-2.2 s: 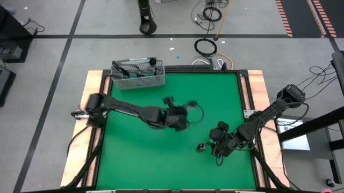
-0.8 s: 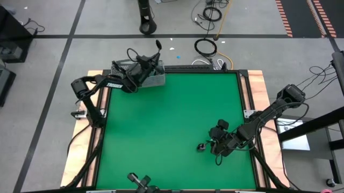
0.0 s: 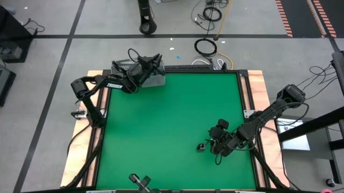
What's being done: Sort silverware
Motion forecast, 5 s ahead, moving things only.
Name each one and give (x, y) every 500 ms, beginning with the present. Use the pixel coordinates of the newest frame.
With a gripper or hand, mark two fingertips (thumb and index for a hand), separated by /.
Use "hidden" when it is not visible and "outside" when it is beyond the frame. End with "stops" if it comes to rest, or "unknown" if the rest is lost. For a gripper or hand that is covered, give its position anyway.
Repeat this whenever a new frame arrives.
teal-handled spoon: (210, 141) (210, 141) (210, 141) (210, 141) (210, 141) (210, 141) (210, 139) (210, 136) (205, 128) (182, 100) hidden
robot's left gripper: (160, 54)/(162, 55) (163, 55)/(165, 57) (184, 107)/(185, 110) (203, 135)/(203, 138) (212, 139)/(213, 142) (210, 137)/(211, 143) (207, 139)/(208, 145) (203, 135)/(203, 138) (201, 132)/(201, 132) (175, 98)/(175, 98) (147, 65)/(147, 65)
robot's right gripper: (205, 139)/(208, 132) (205, 139)/(208, 132) (206, 141)/(208, 134) (215, 167)/(216, 159) (219, 169)/(220, 161) stops

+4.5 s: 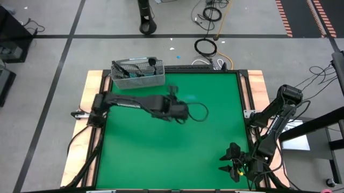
teal-handled spoon: (182, 100) hidden hidden hidden hidden hidden hidden hidden hidden (156, 73) (156, 73)
human hand: outside outside outside (148, 191)/(146, 184) (151, 191)/(150, 183) (154, 191)/(154, 180) outside outside outside outside outside
robot's left gripper: (175, 98)/(175, 98) (147, 65)/(147, 65) (142, 60)/(142, 60) (147, 62)/(147, 62) (154, 66)/(154, 66) (157, 65)/(155, 66) (160, 61)/(157, 66) (156, 55)/(154, 61) (154, 71)/(155, 79) (151, 100)/(150, 107) (154, 110)/(153, 118)
robot's right gripper: (219, 168)/(219, 160) (219, 168)/(219, 160) (219, 167)/(220, 159) (219, 166)/(219, 158) (219, 166)/(219, 158) (219, 166)/(219, 158) (219, 166)/(219, 158) (218, 166)/(219, 158) (213, 160)/(214, 152) (197, 145)/(199, 137) (195, 125)/(196, 116)

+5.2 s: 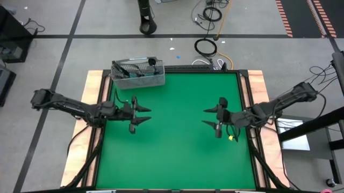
robot's left gripper: (152, 110)/(152, 117) (138, 99)/(139, 106) (136, 98)/(136, 104) (135, 101)/(135, 106) (137, 105)/(137, 110) (136, 100)/(137, 106) stops
robot's right gripper: (201, 121)/(203, 112) (210, 117)/(211, 109) (216, 113)/(218, 106) (218, 124)/(217, 116) (220, 132)/(217, 124) stops

